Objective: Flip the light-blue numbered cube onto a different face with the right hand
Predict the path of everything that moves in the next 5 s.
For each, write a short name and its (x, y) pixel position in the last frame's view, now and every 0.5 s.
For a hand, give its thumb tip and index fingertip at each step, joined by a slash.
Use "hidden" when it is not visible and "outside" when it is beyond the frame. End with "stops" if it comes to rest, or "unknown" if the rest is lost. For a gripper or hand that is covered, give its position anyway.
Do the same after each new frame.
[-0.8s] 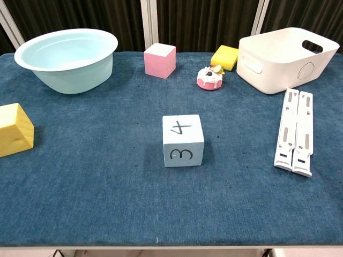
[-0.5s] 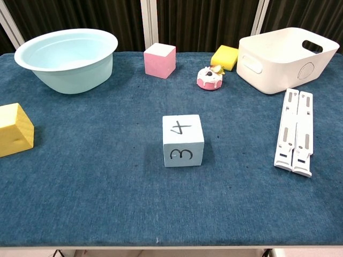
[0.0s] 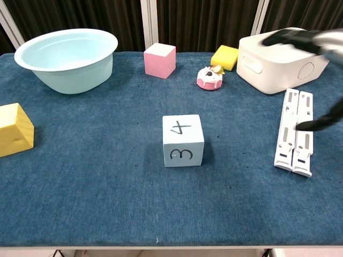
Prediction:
light-blue numbered cube: (183, 140) (183, 140) (183, 140) (181, 140) (187, 119) (201, 99) (223, 108) (233, 111) (236, 110) stops
right robot hand: (296, 127)/(262, 43) (197, 144)/(167, 75) (178, 155)/(154, 104) (171, 154)/(161, 125) (178, 128)/(172, 104) (196, 104)/(190, 81) (221, 114)/(212, 84) (242, 120)/(225, 72) (262, 115)/(237, 61) (256, 117)/(231, 71) (236, 125)/(218, 90)

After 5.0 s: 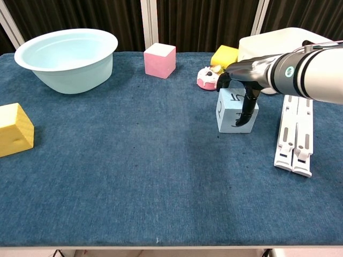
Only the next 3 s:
light-blue numbered cube: (236, 110) (233, 107) (218, 92) (214, 94) (217, 104) (222, 109) (223, 110)
right robot hand: (236, 125)/(218, 90) (228, 117)/(218, 87) (215, 99)/(210, 69) (214, 99)/(211, 71) (217, 112)/(213, 82) (229, 122)/(221, 75) (287, 103)/(272, 40)

